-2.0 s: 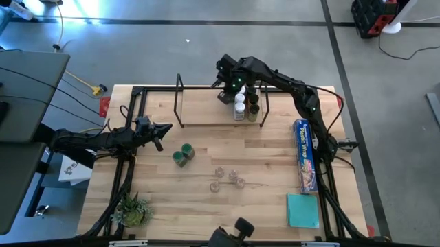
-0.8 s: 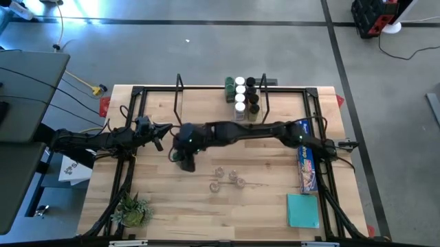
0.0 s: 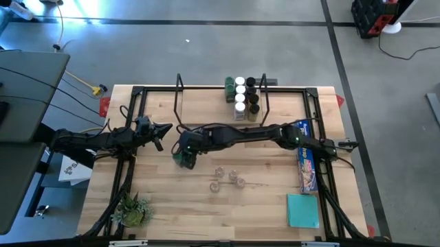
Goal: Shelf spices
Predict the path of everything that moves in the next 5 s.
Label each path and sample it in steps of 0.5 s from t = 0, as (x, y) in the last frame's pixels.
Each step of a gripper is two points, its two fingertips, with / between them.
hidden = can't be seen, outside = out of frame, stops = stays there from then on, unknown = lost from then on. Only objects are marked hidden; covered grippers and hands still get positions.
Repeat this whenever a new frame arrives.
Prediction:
robot's right gripper: (183, 154)/(189, 143) (184, 150)/(189, 143) (195, 126)/(198, 118) (222, 112)/(221, 105) (225, 106)/(225, 97) (227, 103)/(226, 93) (215, 102)/(216, 93) (221, 98)/(221, 98) (217, 95)/(217, 95) (194, 132)/(193, 130) (173, 158)/(176, 144)

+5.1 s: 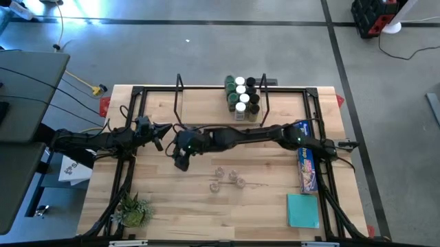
robot's right gripper: (172, 157)/(178, 143) (173, 158)/(181, 145) (177, 153)/(183, 146) (190, 140)/(191, 139) (178, 150)/(183, 143) (180, 148)/(186, 139) (185, 143)/(193, 132) (185, 145)/(195, 135) (190, 143)/(195, 136) (212, 122)/(212, 114) (222, 113)/(222, 106)

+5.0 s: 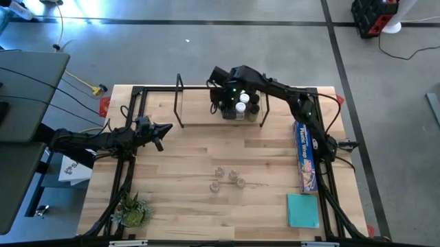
robot's right gripper: (222, 113)/(222, 106) (225, 114)/(225, 105) (225, 111)/(226, 102) (226, 112)/(227, 103) (229, 111)/(231, 102) (232, 112)/(234, 104) (233, 113)/(235, 104) (216, 122)/(216, 119) (218, 113)/(218, 112) (220, 109)/(220, 109) (215, 91)/(215, 91)

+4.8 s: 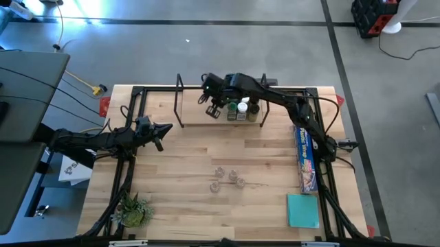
robot's right gripper: (216, 101)/(216, 101) (218, 83)/(218, 83) (226, 87)/(226, 87) (210, 84)/(210, 84) (216, 79)/(216, 79) (221, 83)/(221, 83) (211, 75)/(212, 75) (228, 63)/(228, 63) (229, 75)/(229, 75) (231, 75)/(231, 75) (216, 84)/(216, 84)

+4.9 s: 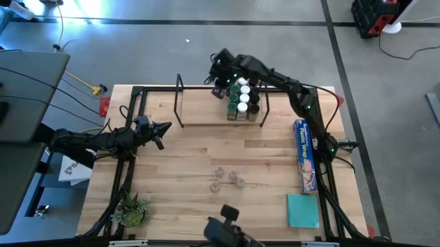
robot's right gripper: (216, 84)/(216, 84) (223, 83)/(223, 83) (221, 79)/(221, 79) (219, 111)/(219, 111) (244, 171)/(245, 170) (260, 186)/(266, 178) (242, 189)/(245, 178) (231, 189)/(235, 179) (235, 187)/(238, 180) (232, 164)/(234, 157) (202, 101)/(205, 95)

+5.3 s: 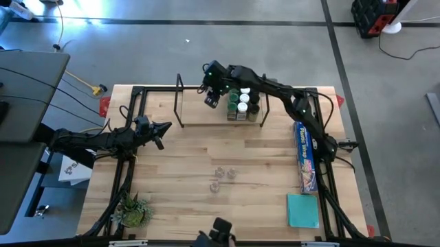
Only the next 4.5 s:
robot's right gripper: (208, 96)/(212, 91) (215, 94)/(219, 89) (216, 97)/(220, 89) (218, 94)/(223, 85) (212, 101)/(214, 92) (218, 103)/(218, 102) (216, 101)/(216, 100) (201, 123)/(201, 123) (227, 162)/(227, 162) (231, 177)/(231, 167)

